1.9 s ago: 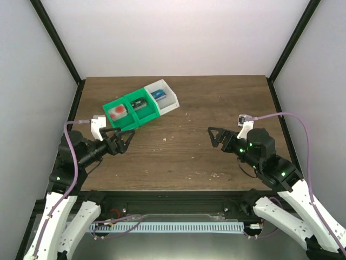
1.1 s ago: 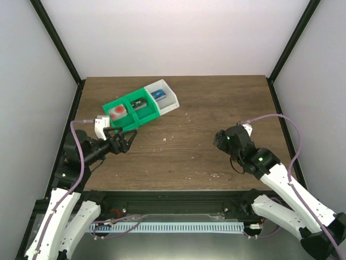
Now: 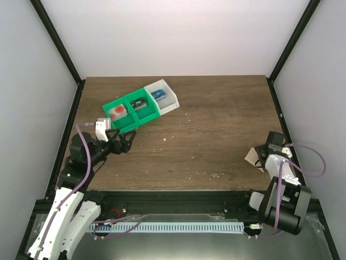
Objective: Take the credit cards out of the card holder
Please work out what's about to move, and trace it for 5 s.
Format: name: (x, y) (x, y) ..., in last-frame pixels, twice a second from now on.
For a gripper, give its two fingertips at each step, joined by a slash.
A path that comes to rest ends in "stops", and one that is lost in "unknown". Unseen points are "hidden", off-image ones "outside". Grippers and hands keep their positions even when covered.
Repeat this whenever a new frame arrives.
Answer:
beige card holder: (257, 159) (245, 155) (214, 159) (203, 162) (202, 162) (200, 162) (194, 161) (180, 157) (171, 158) (167, 160) (167, 162)
robot's left gripper: (120, 130)/(135, 131) (120, 129)/(135, 131) (120, 129)/(135, 131) (119, 129)/(135, 131) (119, 129)/(135, 131) (119, 129)/(135, 131) (130, 134)/(140, 133) (143, 144)/(149, 143) (160, 153)/(167, 153) (161, 157)/(168, 156) (163, 161)/(168, 160)
robot's right gripper: (262, 150)/(268, 164) (248, 143)/(255, 155) (210, 143)/(220, 150) (195, 147)/(206, 152) (207, 158)/(214, 161) (203, 160)/(210, 163) (200, 160)/(201, 160) (186, 155)/(186, 155) (173, 156)/(173, 156) (171, 157)/(171, 157) (172, 160)/(172, 160)

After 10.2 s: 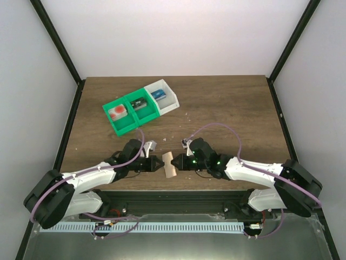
robot's right gripper: (171, 163)/(172, 163) (177, 165)/(181, 166) (173, 166)/(184, 168) (167, 168)/(180, 168) (166, 169)/(180, 169) (167, 169)/(179, 169) (172, 167)/(184, 167) (173, 165)/(185, 164) (169, 168)/(183, 167) (166, 171)/(180, 169) (167, 171)/(178, 169)

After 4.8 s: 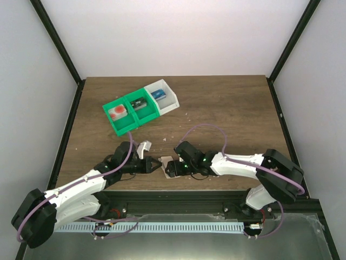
beige card holder: (170, 167) (169, 165) (168, 165) (167, 166) (166, 166) (165, 165) (163, 163) (164, 163) (165, 162) (166, 162) (163, 163)
robot's left gripper: (162, 164)/(162, 164) (161, 164)/(161, 164) (160, 166)/(160, 166) (159, 166)/(159, 166) (159, 165)/(159, 165) (159, 165)/(159, 165) (159, 165)/(159, 165) (159, 165)/(159, 165) (159, 165)/(159, 165) (155, 166)/(155, 166) (155, 163)/(155, 163)
robot's right gripper: (165, 172)/(179, 170) (170, 168)/(179, 166) (170, 164)/(177, 163) (169, 163)/(177, 161) (165, 169)/(174, 164) (164, 173)/(173, 167) (166, 169)/(172, 165) (168, 166)/(173, 163) (173, 159)/(173, 159) (180, 162)/(180, 162) (176, 162)/(181, 160)

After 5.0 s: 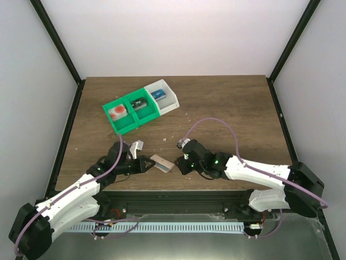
beige card holder: (163, 163) (163, 163) (163, 162) (169, 170) (177, 175) (178, 173) (178, 173) (178, 174) (179, 174) (178, 173) (177, 172)
robot's left gripper: (155, 163)/(155, 163) (157, 162)/(157, 162) (156, 163)/(156, 163) (147, 163)/(151, 161) (151, 172)/(157, 169) (158, 175)/(162, 173) (158, 174)/(162, 172) (159, 175)/(160, 174) (160, 170)/(160, 170) stops
robot's right gripper: (175, 162)/(180, 160) (168, 166)/(173, 158) (171, 161)/(171, 160) (182, 166)/(182, 166) (194, 176)/(194, 176) (193, 172)/(200, 175) (181, 164)/(189, 165) (173, 174)/(184, 173) (169, 178)/(182, 174) (170, 177)/(181, 174) (174, 175)/(187, 172)

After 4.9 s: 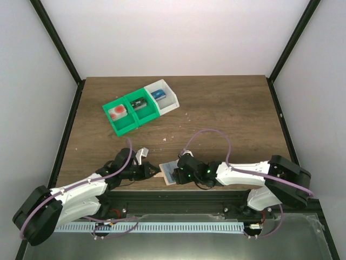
robot's right gripper: (173, 175)/(185, 172) (178, 174)/(190, 171) (183, 172)/(191, 170) (188, 170)/(196, 169) (168, 167)/(177, 164) (164, 172)/(173, 166) (166, 172)/(174, 167) (167, 170)/(176, 166) (168, 171)/(177, 166) (168, 173)/(178, 168) (168, 175)/(178, 170)

